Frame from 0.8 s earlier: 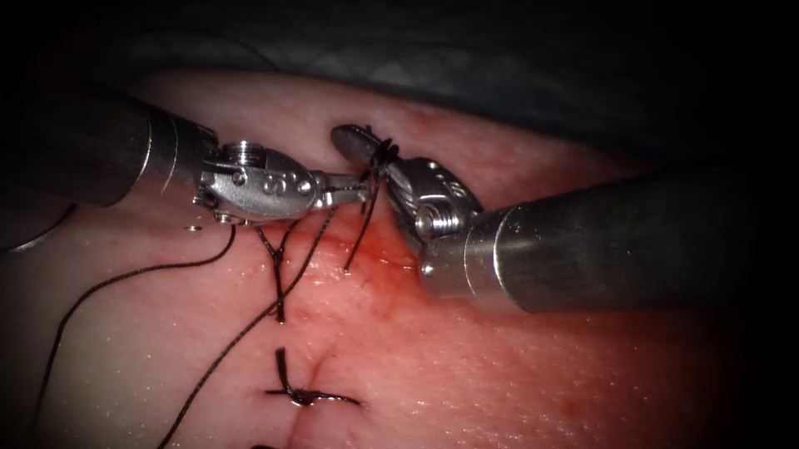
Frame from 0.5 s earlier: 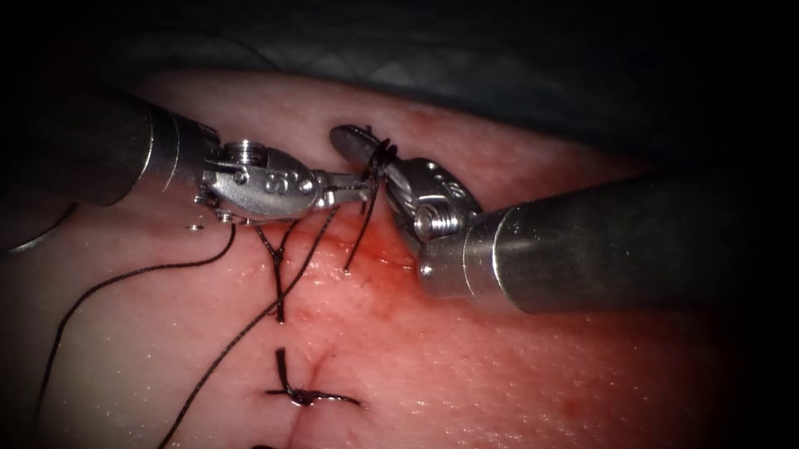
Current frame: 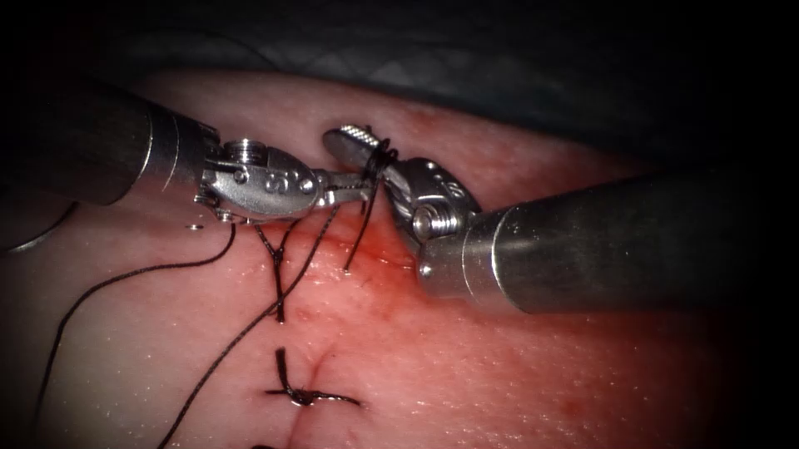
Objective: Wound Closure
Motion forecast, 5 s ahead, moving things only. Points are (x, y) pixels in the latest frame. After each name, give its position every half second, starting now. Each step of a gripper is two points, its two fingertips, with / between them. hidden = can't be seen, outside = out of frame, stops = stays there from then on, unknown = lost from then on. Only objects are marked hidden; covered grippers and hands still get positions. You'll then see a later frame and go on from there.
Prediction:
black suture thread: (231, 277) (231, 279) (231, 282) (231, 284) (232, 283) (233, 281) (231, 280) (228, 282) (226, 284) (220, 276) (220, 258)
left gripper: (372, 182)/(371, 195) (373, 189)/(372, 202) (375, 196)/(373, 209) (376, 203)/(375, 216) (389, 199)/(388, 212) (398, 195)/(396, 208) (387, 192)/(386, 204) (377, 184)/(376, 196) (367, 175)/(365, 188) (376, 150)/(374, 162) (392, 95)/(391, 107)
right gripper: (325, 137)/(345, 127) (330, 146)/(360, 133) (335, 155)/(376, 139) (340, 163)/(392, 145) (344, 158)/(395, 142) (345, 153)/(396, 139) (337, 152)/(384, 139) (345, 162)/(376, 152) (353, 173)/(368, 166) (347, 209)/(357, 201) (333, 255)/(345, 246)

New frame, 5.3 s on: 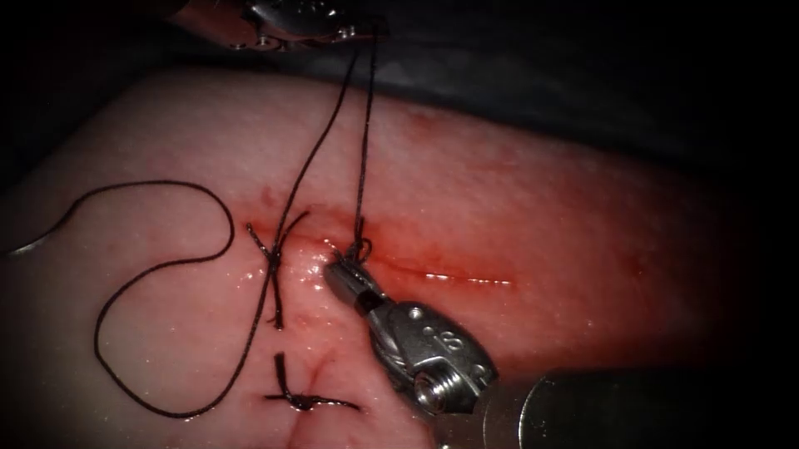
black suture thread: (237, 239) (245, 220) (250, 210) (250, 210) (250, 210) (243, 210) (237, 210) (234, 214) (234, 227) (246, 247) (260, 254)
left gripper: (387, 20)/(387, 32) (390, 0)/(390, 5) outside outside outside outside outside outside (281, 37)/(279, 51) (295, 120)/(293, 136) (321, 182)/(320, 198)
right gripper: (327, 268)/(337, 259) (316, 276)/(326, 266) (291, 308)/(298, 297) (278, 321)/(285, 310) (265, 333)/(271, 323) (268, 331)/(295, 308) (272, 329)/(318, 293) (284, 248)/(291, 239) (289, 175)/(297, 168) (310, 117)/(318, 109) (326, 101)/(335, 94)

